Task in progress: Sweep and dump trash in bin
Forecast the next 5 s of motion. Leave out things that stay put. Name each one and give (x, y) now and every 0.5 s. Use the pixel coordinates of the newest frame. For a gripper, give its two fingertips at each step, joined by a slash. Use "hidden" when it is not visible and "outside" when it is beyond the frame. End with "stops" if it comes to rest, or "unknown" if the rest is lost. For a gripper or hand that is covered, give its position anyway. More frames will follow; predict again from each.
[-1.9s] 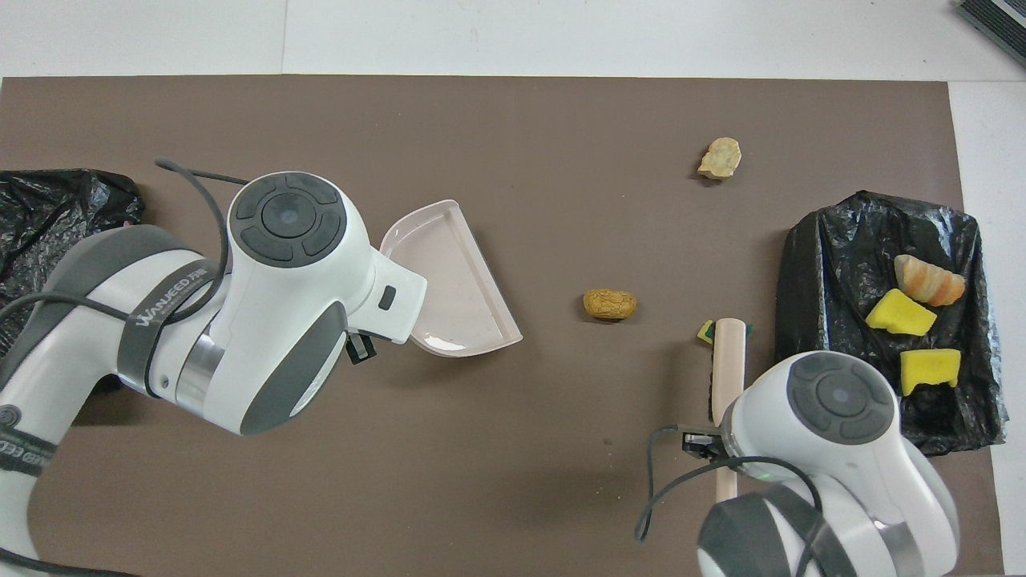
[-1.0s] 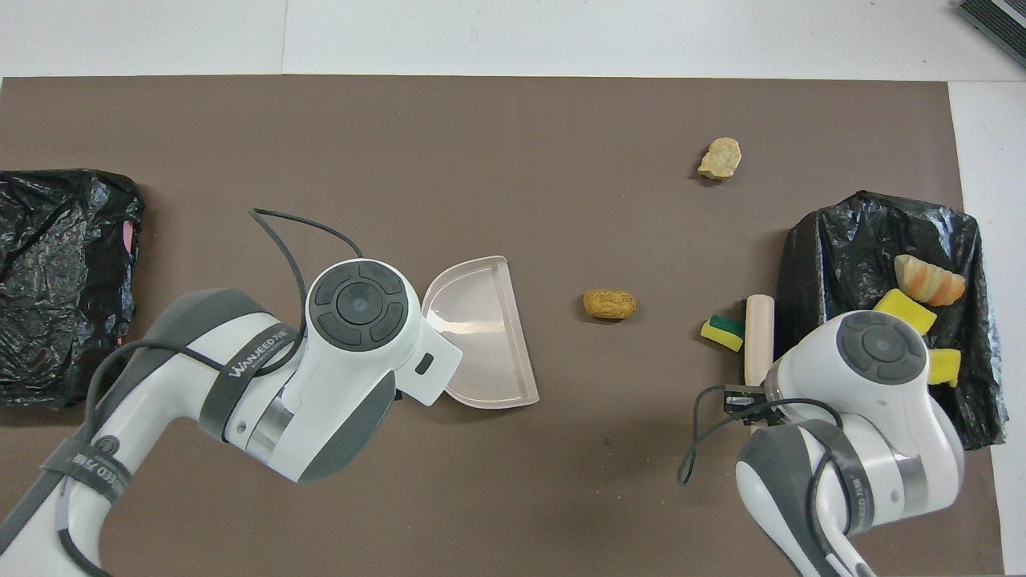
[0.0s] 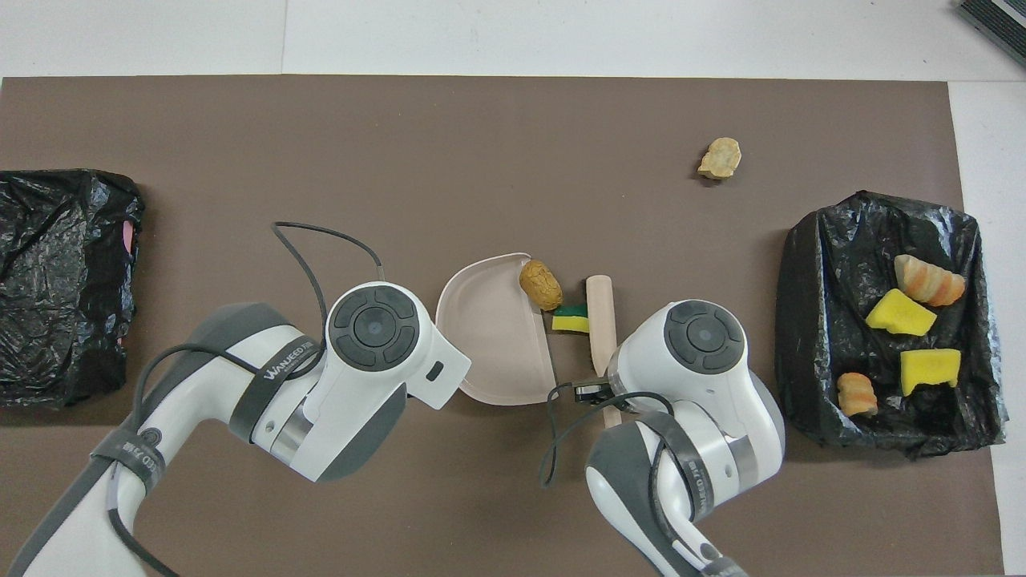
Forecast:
beige hand brush: (606, 375) (526, 393) (601, 369) (673, 319) (728, 251) (746, 214) (738, 205) (703, 224) (691, 236) (729, 216) (749, 204)
golden brown oval nugget: (540, 285) (519, 280) stops
pale bread piece: (720, 157) (720, 157) (720, 157) (720, 157) (720, 157) (720, 157) (720, 157) hidden (677, 183) (686, 176) (688, 181)
yellow and green sponge piece: (571, 319) (478, 340) (548, 320) (620, 272) (677, 202) (699, 171) (700, 169) (663, 187) (637, 199) (667, 185) (680, 174)
robot's right gripper: (612, 399)/(596, 400) (538, 422)/(522, 424) (605, 416)/(588, 419) (694, 350)/(677, 352) (749, 262)/(731, 266) (765, 229)/(749, 232) (758, 220)/(742, 223) (715, 245)/(700, 248) (694, 275)/(678, 277) (756, 234)/(739, 240) (771, 222)/(756, 228)

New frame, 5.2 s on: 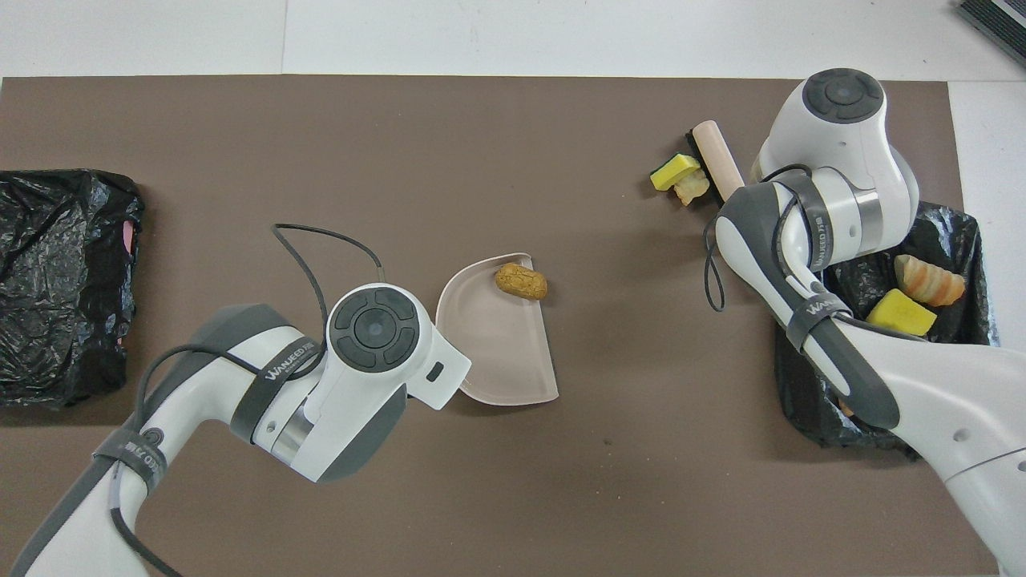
pale pink dustpan: (481, 337) (482, 336) (482, 334) (479, 330) (478, 329) (478, 330) (479, 334) (479, 337) (479, 339) (478, 340) (448, 328)
beige hand brush: (749, 205) (703, 228) (651, 267) (600, 311) (550, 348) (578, 344) (608, 343) (602, 345) (600, 345) (603, 345) (609, 352)
golden brown oval nugget: (519, 280) (519, 280) (515, 276) (493, 280) (453, 307) (450, 312) (453, 315) (455, 318) (456, 319) (457, 319) (426, 305)
pale bread piece: (689, 186) (649, 208) (601, 247) (551, 288) (502, 322) (513, 325) (516, 329) (512, 336) (511, 340) (511, 341) (489, 331)
yellow and green sponge piece: (673, 171) (630, 196) (582, 234) (537, 272) (490, 304) (509, 297) (523, 290) (524, 297) (525, 301) (526, 303) (502, 294)
robot's left gripper: (402, 357)/(399, 336) (402, 357)/(399, 336) (402, 361)/(397, 340) (402, 361)/(395, 341) (402, 361)/(394, 341) (400, 360)/(394, 340) (398, 359)/(394, 338) (397, 357)/(393, 336) (396, 357)/(393, 335) (395, 355)/(394, 334) (360, 334)/(360, 311)
robot's right gripper: (759, 227)/(744, 233) (710, 247)/(697, 255) (671, 285)/(658, 293) (615, 337)/(602, 344) (561, 377)/(547, 383) (592, 371)/(578, 376) (636, 384)/(620, 390) (623, 365)/(608, 370) (617, 368)/(602, 373) (616, 371)/(599, 372) (627, 380)/(610, 381)

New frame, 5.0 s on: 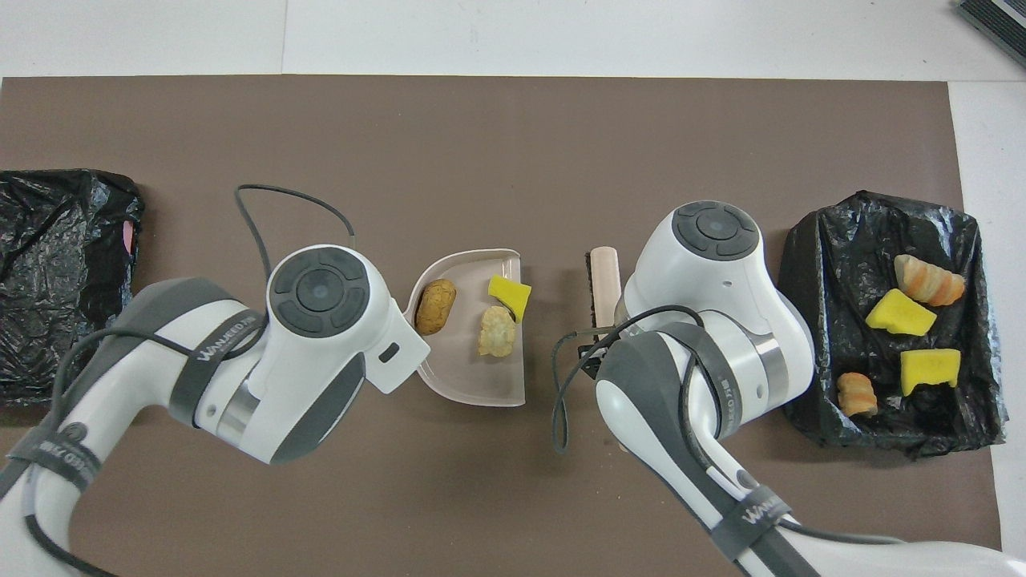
pale pink dustpan: (457, 329) (351, 316) (186, 304) (50, 301) (0, 306) (0, 316) (0, 308) (0, 290) (0, 276) hidden hidden
beige hand brush: (609, 349) (605, 377) (525, 423) (470, 458) (459, 470) (457, 473) hidden (457, 473) stops
golden brown oval nugget: (434, 306) (329, 293) (168, 285) (61, 285) hidden hidden hidden (18, 269) (17, 260) (13, 257) (8, 253)
pale bread piece: (497, 332) (395, 320) (241, 304) (94, 299) (8, 298) hidden hidden (27, 307) (29, 294) stops
yellow and green sponge piece: (510, 295) (414, 280) (259, 258) (112, 253) (22, 255) hidden (21, 274) (61, 270) (59, 269) (57, 263) (55, 257)
robot's left gripper: (367, 337)/(367, 314) (233, 330)/(233, 303) (39, 331)/(41, 301) outside outside outside outside outside outside outside outside
robot's right gripper: (625, 378)/(608, 379) (620, 415)/(601, 416) (528, 471)/(509, 472) (487, 492)/(469, 494) (475, 500)/(458, 501) (481, 505)/(449, 507) (512, 481)/(445, 487) (608, 423)/(533, 444) (739, 336)/(660, 365) (833, 313)/(748, 331) (962, 278)/(871, 277)

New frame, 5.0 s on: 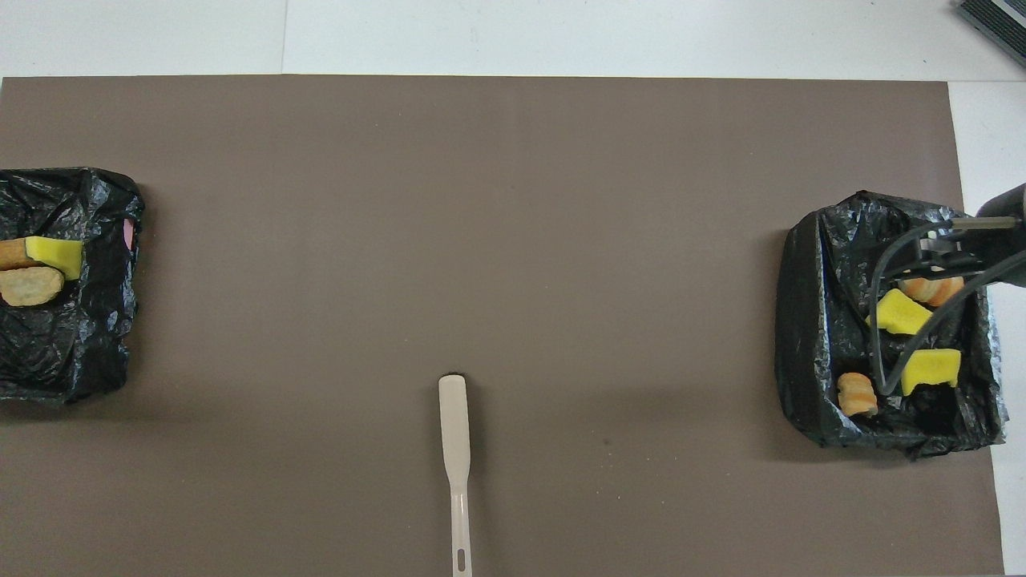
pale pink dustpan: hidden (24, 254) (184, 220) (317, 215) (404, 225) (449, 229) (459, 231) stops
robot's left gripper: outside outside (87, 285)/(71, 264) (273, 302)/(249, 291) (399, 302)/(376, 300) (462, 294)/(440, 294) (468, 287)/(432, 288) (457, 272)/(393, 275) (285, 283)/(204, 279) (104, 338)/(14, 323) (80, 346)/outside
robot's right gripper: (970, 278)/(879, 275) (1024, 297)/(930, 281) (1021, 315)/(926, 297) stops

